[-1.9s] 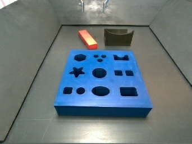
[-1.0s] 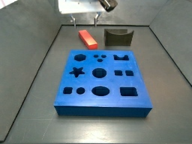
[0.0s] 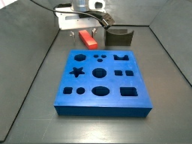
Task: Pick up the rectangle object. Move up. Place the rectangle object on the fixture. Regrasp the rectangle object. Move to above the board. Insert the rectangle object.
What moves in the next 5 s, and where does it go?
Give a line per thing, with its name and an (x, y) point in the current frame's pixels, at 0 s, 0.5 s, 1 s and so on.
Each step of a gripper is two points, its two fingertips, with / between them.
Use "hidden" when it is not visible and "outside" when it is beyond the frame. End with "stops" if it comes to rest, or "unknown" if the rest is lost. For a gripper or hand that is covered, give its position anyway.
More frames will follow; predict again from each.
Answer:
red rectangular block: (88, 39) (84, 40) (83, 39) (83, 37) (83, 35) (83, 31) (83, 24) (83, 16) (83, 8) (84, 1) (91, 0)
gripper: (93, 39)/(76, 42) (89, 42)/(79, 43) (87, 41)/(80, 42) (88, 42)/(81, 43) (88, 39)/(80, 40) (87, 32)/(79, 33) (87, 26)/(79, 27) (87, 18)/(79, 19) (87, 9)/(78, 10) outside/(81, 1) outside

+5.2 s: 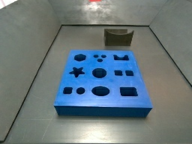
red rectangular block: (95, 0) (102, 0) (108, 0) (112, 0) (115, 1) (119, 3) (119, 10) (119, 23) (119, 30) (119, 31) (119, 31)
gripper: outside outside (113, 2)/(104, 3) (118, 3)/(108, 4) (121, 3)/(112, 4) (126, 3)/(117, 4) (124, 14)/(115, 14) (122, 29)/(114, 28) (124, 33)/(116, 32) (130, 27)/(112, 26) (133, 13)/(114, 11)

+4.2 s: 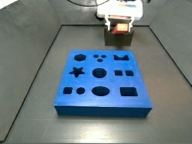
gripper: (129, 33)/(111, 32) (132, 21)/(113, 20) (134, 9)/(114, 8) outside outside outside outside outside outside (136, 3)/(114, 2) (133, 20)/(113, 20)

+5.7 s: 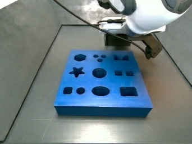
gripper: (126, 34)/(115, 35) (125, 26)/(117, 26) (127, 9)/(117, 9) outside outside outside outside stops

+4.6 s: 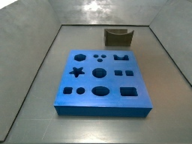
red rectangular block: hidden hidden hidden (95, 0) (95, 0) (96, 0) (102, 7) (107, 15) (108, 26) (114, 35) (123, 44)
gripper: outside outside outside outside outside outside outside outside (118, 17)/(97, 20) (125, 27)/(103, 29) (134, 42)/(113, 43)

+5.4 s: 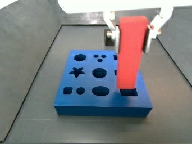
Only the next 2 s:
red rectangular block: (131, 52) (136, 57) (135, 62) (134, 63) (136, 64)
gripper: (143, 51)/(122, 52) (147, 56)/(127, 56) (146, 61)/(126, 61) (145, 62)/(126, 63) (146, 62)/(128, 64)

